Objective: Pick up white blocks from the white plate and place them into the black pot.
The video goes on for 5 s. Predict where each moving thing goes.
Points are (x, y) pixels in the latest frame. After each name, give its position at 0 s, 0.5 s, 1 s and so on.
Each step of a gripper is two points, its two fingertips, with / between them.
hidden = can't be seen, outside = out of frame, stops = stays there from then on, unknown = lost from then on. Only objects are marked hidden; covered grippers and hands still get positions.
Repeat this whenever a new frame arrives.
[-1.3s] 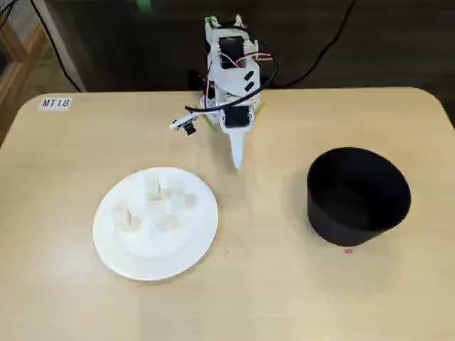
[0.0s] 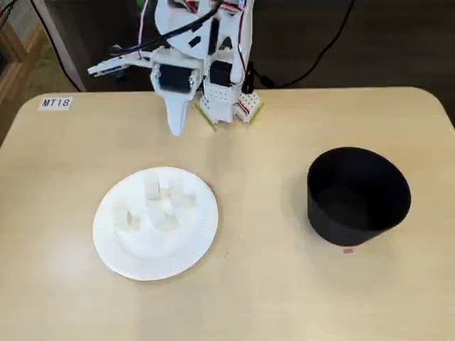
white block: (122, 216) (122, 216) (122, 216) (122, 216) (122, 217) (105, 217) (189, 178) (356, 138) (380, 165) (354, 207) (354, 207)
white robot gripper: (176, 135)/(178, 135) (156, 163)/(160, 160) (137, 191)/(143, 185) (118, 220)/(125, 210) (117, 229)/(125, 213) (100, 230)/(108, 217) (182, 190)/(196, 182) (352, 148)/(370, 144) (376, 173)/(396, 170) (330, 180)/(333, 180) (245, 172)/(251, 170)

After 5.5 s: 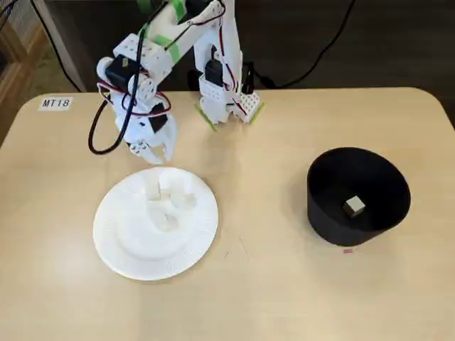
white block: (153, 187) (153, 187) (153, 187) (153, 187) (176, 200) (266, 194) (372, 181) (358, 183) hidden hidden hidden
white robot gripper: (159, 163)/(168, 161) (134, 193)/(163, 175) (136, 198)/(161, 185) (144, 199)/(164, 188) (169, 212)/(185, 203) (259, 204)/(277, 197) (364, 189)/(385, 185) (350, 189)/(370, 186) (344, 194)/(363, 192) (343, 202)/(368, 200) (342, 202)/(358, 200)

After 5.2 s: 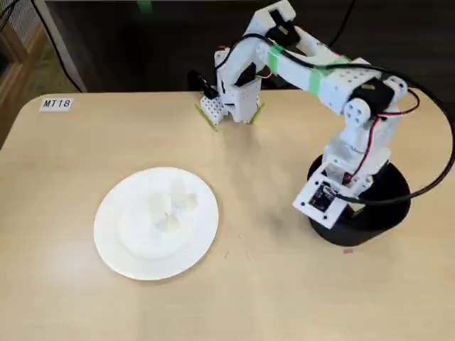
white block: (158, 212) (158, 212) (158, 212) (157, 214) (157, 217) (156, 220) (203, 208) (283, 186) (362, 163) (373, 175) (368, 189)
white robot gripper: (341, 201)/(353, 200) (261, 186)/(265, 186) (186, 194)/(189, 188) (157, 209)/(162, 198) (154, 219)/(161, 206) (152, 230)/(160, 214) (198, 219)/(209, 207) (276, 194)/(293, 189) (354, 170)/(376, 171) (364, 181)/(385, 183) (358, 194)/(378, 196)

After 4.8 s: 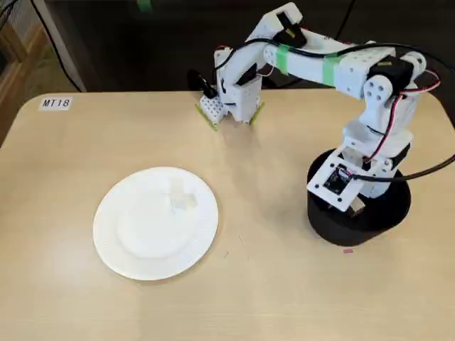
white block: (369, 188) (368, 191) (364, 210) (362, 223) stops
white robot gripper: (359, 193)/(379, 195) (358, 196)/(378, 197) (312, 187)/(323, 187) (234, 186)/(237, 186) (201, 179)/(214, 174) (168, 173)/(192, 161) (155, 184)/(186, 166) (156, 192)/(183, 176) (160, 197)/(183, 184) (163, 200)/(185, 187) (165, 203)/(186, 191)

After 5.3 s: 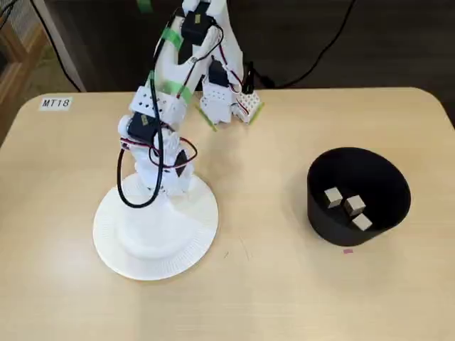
white block: (178, 198) (161, 217) (158, 219) (162, 217) (162, 211) (197, 187) (363, 164) (359, 177) hidden (343, 192) (346, 197)
white robot gripper: (166, 205)/(186, 193) (147, 222)/(168, 207) (143, 224)/(166, 208) (149, 224)/(171, 209) (151, 221)/(171, 208) (189, 199)/(206, 190) (356, 173)/(377, 167) (350, 183)/(371, 180) (353, 176)/(374, 175) (353, 174)/(382, 169) (277, 71)/(285, 70)

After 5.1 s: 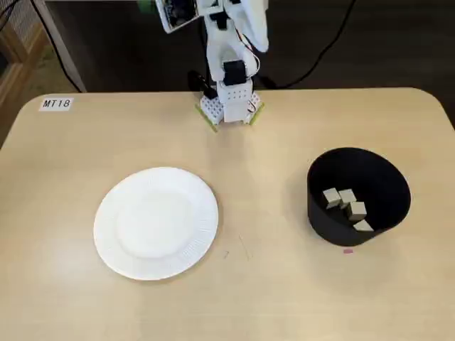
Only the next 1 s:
white robot gripper: (262, 50)/(265, 50) (243, 165)/(245, 165) (235, 167)/(237, 167)

